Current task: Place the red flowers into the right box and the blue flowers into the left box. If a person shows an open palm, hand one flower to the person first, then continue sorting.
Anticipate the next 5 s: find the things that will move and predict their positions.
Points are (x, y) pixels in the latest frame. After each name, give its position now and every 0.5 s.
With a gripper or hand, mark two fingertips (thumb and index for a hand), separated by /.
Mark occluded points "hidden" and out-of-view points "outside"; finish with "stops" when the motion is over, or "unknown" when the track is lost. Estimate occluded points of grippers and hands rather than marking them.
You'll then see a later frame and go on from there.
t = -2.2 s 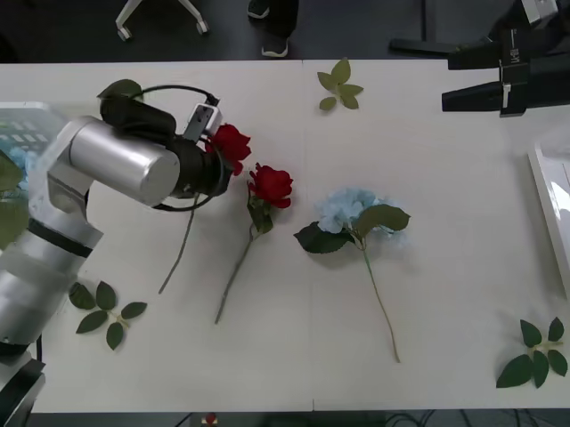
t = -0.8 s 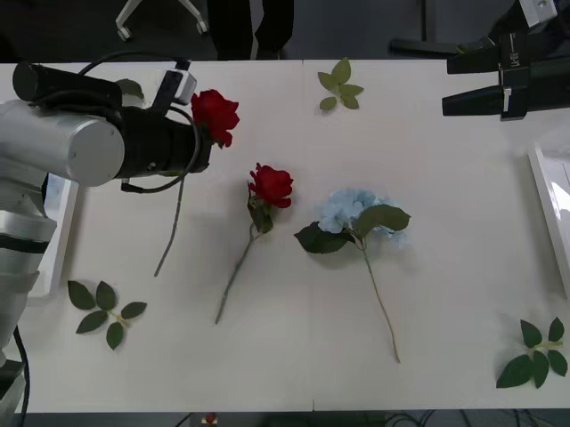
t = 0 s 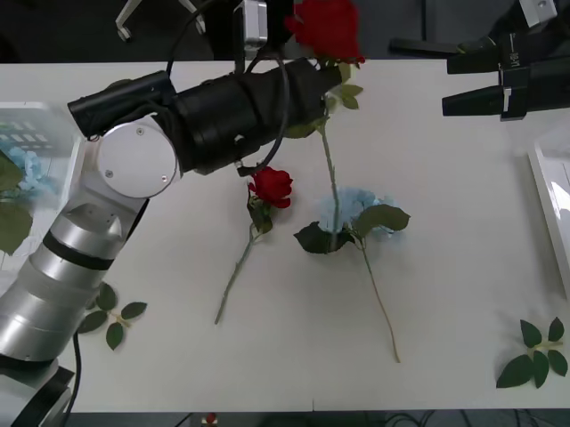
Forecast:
red rose: (324, 100) (366, 76) (366, 76) (366, 76) (366, 76) (366, 76) (366, 76) (365, 74) (363, 71) (475, 43) hidden
left gripper: (337, 70)/(339, 77) (379, 12)/(383, 20) (379, 12)/(383, 20) (379, 12)/(383, 20) (379, 12)/(383, 20) (379, 12)/(383, 20) (380, 12)/(378, 25) (373, 12)/(364, 30) (351, 7)/(347, 26) (265, 109)/(259, 115) (224, 176)/(223, 182)
right gripper: (447, 65)/(443, 107) (452, 76)/(447, 115) (460, 115)/(469, 148) (445, 163)/(465, 183) (401, 180)/(420, 197) (361, 187)/(372, 198) (349, 186)/(354, 193) (351, 187)/(352, 192) (355, 184)/(356, 189) (459, 143)/(460, 147) outside

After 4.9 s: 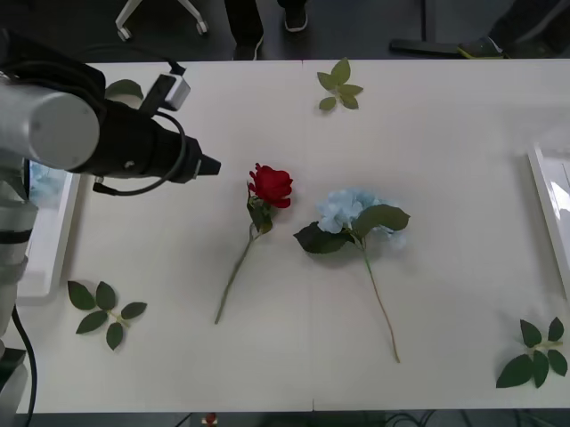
red rose: (256, 227) (256, 227) (255, 227) (254, 228) (253, 230) (247, 215) (258, 161) (281, 89) (334, 62) (361, 76) (361, 76)
left gripper: (220, 166)/(215, 171) (240, 213)/(256, 226) (245, 216)/(261, 228) (250, 220)/(267, 230) (253, 220)/(263, 226) (254, 198)/(260, 203) (269, 132)/(274, 138) (297, 46)/(298, 53) (339, 11)/(343, 19) (371, 5)/(376, 13) (371, 5)/(376, 13)
right gripper: outside outside outside outside outside outside outside (532, 194)/(541, 196) (511, 202)/(525, 206) (438, 187)/(460, 190) (391, 185)/(406, 190)

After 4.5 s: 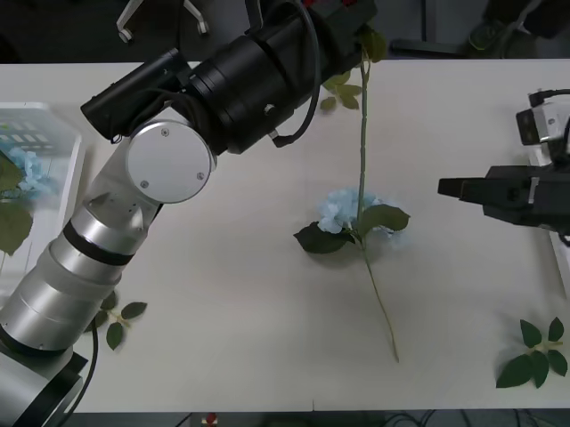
red rose: (361, 76) (361, 76) (361, 76) (360, 76) (360, 76) (360, 80) (429, 92) (533, 108) hidden hidden hidden
left gripper: (371, 5)/(376, 13) (371, 5)/(376, 13) (371, 5)/(376, 13) (379, 9)/(376, 22) (387, 13)/(376, 30) (365, 44)/(356, 53) (244, 106)/(239, 112) (240, 132)/(234, 137) (238, 138)/(233, 143) (236, 141)/(231, 146) (235, 143)/(230, 149)
right gripper: (438, 187)/(460, 190) (391, 185)/(406, 190) (343, 183)/(352, 189) (341, 180)/(346, 185) (340, 177)/(341, 181) (346, 182)/(346, 186) (448, 178)/(448, 181) outside outside outside outside

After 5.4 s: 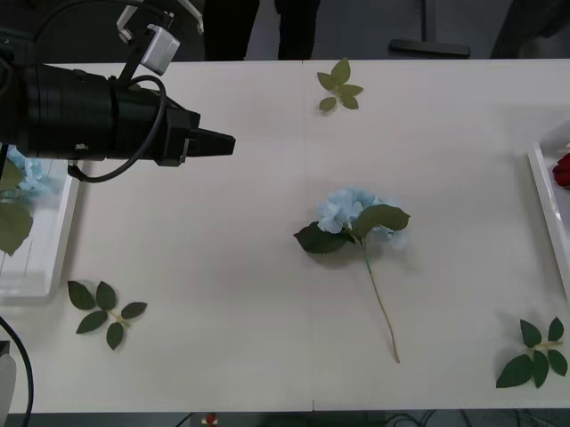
blue hydrangea: (357, 245) (357, 245) (357, 245) (357, 245) (357, 245) (357, 245) (357, 245) (357, 245) (356, 245) (352, 246) (352, 213)
right gripper: outside outside (504, 222)/(507, 227) (441, 226)/(444, 231) (389, 243)/(393, 249) (375, 249)/(379, 256) (367, 266)/(378, 272) (347, 273)/(376, 272) (348, 273)/(375, 266) (354, 271)/(369, 267) (355, 237)/(361, 236)
human hand: outside outside outside (270, 31)/(277, 45) (224, 13)/(256, 67) (210, 9)/(250, 74) (210, 13)/(252, 76) (212, 17)/(256, 78) (208, 17)/(254, 76) (210, 13)/(256, 73) (210, 10)/(257, 70)

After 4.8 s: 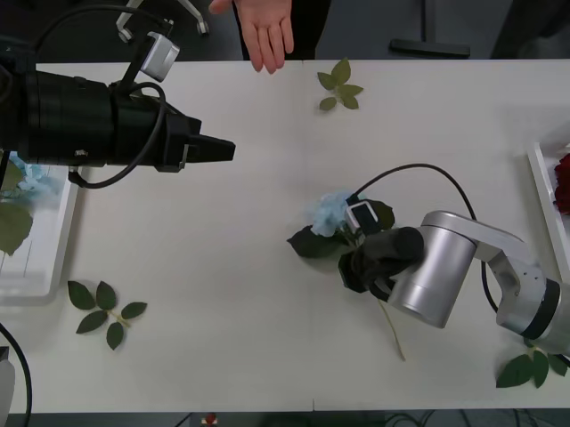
blue hydrangea: (349, 247) (355, 162) (361, 77) (333, 37) (304, 13) hidden hidden hidden hidden hidden hidden
left gripper: (235, 149)/(230, 155) (235, 150)/(230, 155) (235, 150)/(230, 156) (235, 150)/(230, 156) (235, 150)/(230, 156) (235, 151)/(230, 156) (236, 151)/(230, 157) (236, 151)/(231, 157) (236, 152)/(231, 157) (227, 155)/(221, 147) (205, 161)/(197, 121)
right gripper: (358, 270)/(365, 268) (351, 187)/(355, 189) (344, 105)/(344, 109) (322, 53)/(321, 58) (298, 15)/(297, 20) (287, 3)/(288, 6) (283, 0)/(289, 5) (299, 1)/(308, 4) (329, 2)/(338, 1) (370, 12)/(377, 21) (426, 36)/(430, 72)
human hand: (211, 11)/(258, 70) (208, 9)/(254, 69) (205, 7)/(250, 67) (239, 8)/(255, 68) (278, 11)/(267, 68) (303, 11)/(299, 55) (300, 22)/(295, 44) outside outside outside outside

